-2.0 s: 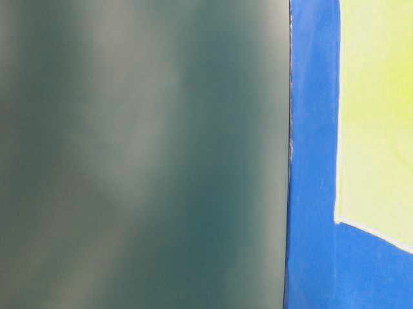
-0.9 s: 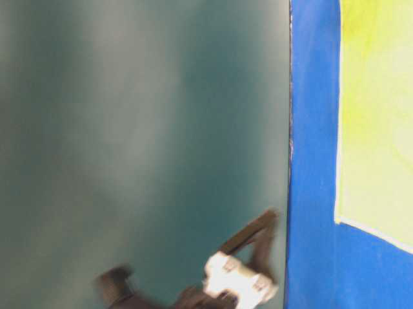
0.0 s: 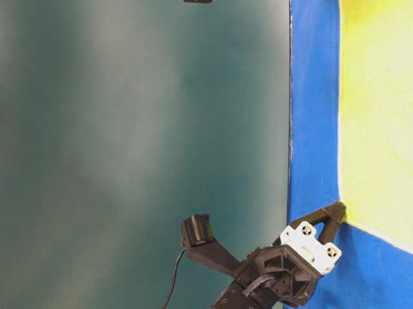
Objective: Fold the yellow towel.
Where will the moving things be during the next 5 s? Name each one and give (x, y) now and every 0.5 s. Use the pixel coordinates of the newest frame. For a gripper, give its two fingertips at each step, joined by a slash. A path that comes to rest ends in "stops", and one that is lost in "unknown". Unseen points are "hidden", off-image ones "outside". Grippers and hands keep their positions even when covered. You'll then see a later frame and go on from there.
yellow towel: (378, 117) (372, 117) (363, 115) (380, 118) (401, 127) (404, 129) (404, 129) (404, 129) (404, 129) (402, 129) (400, 131)
left gripper: (344, 205)/(339, 202) (327, 207)/(322, 204) (317, 211)/(312, 207) (367, 237)/(359, 230) (407, 265)/(405, 257) (412, 257)/(412, 251) (403, 241)/(389, 235) (391, 226)/(357, 220) (412, 223)/(394, 221) (412, 227)/(411, 224) (411, 236)/(406, 232)

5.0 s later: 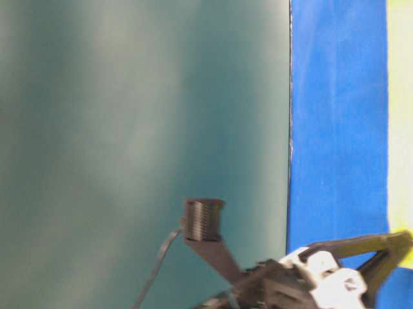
yellow towel: (400, 131) (347, 130) (322, 112) (314, 55) (309, 29) hidden (354, 6) (367, 57) (366, 70) (367, 86) (369, 94)
left gripper: (411, 236)/(406, 232) (301, 226)/(296, 219) (263, 195)/(255, 187) (240, 65)/(231, 63) (230, 0)/(221, 0) outside outside (412, 72)/(412, 67) (412, 88)/(412, 82) (397, 148)/(379, 142) (271, 217)/(257, 211)
right gripper: outside outside outside (208, 50)/(210, 47) (210, 52)/(213, 49) outside outside (270, 114)/(274, 109) (274, 112)/(277, 108) (260, 104)/(264, 100) (210, 53)/(214, 50)

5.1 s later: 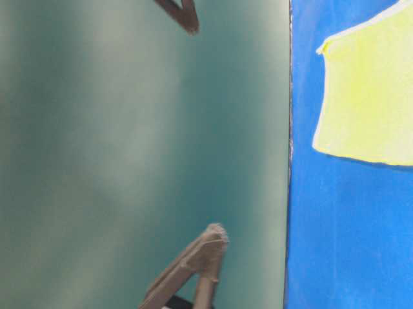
yellow towel: (369, 94) (369, 94) (369, 94) (369, 94) (369, 93) (363, 91) (357, 90) (355, 88) (372, 81) (389, 79) (389, 80)
left gripper: (223, 232)/(216, 225) (214, 227)/(206, 222) (219, 208)/(212, 204) (282, 148)/(277, 145) (331, 140)/(327, 138) (316, 141)/(312, 138) (301, 141)/(296, 138) (300, 142)/(295, 139) (357, 148)/(351, 143) (412, 146)/(410, 141) (412, 146)/(412, 135)
right gripper: (193, 34)/(197, 31) (194, 18)/(199, 15) (215, 13)/(219, 10) (299, 45)/(303, 40) (336, 56)/(340, 51) (321, 56)/(325, 51) (306, 55)/(310, 50) (299, 51)/(303, 47) (326, 33)/(331, 28) (380, 8)/(387, 3) outside

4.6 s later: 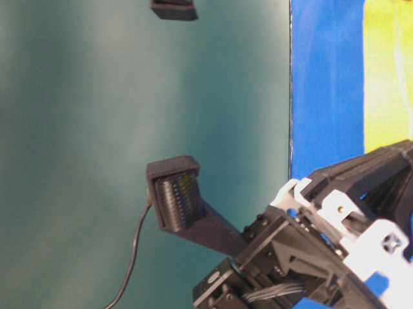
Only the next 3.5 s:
left gripper: (412, 147)/(412, 141) (412, 145)/(412, 134) (410, 156)/(371, 143) (193, 303)/(183, 265) outside outside outside outside

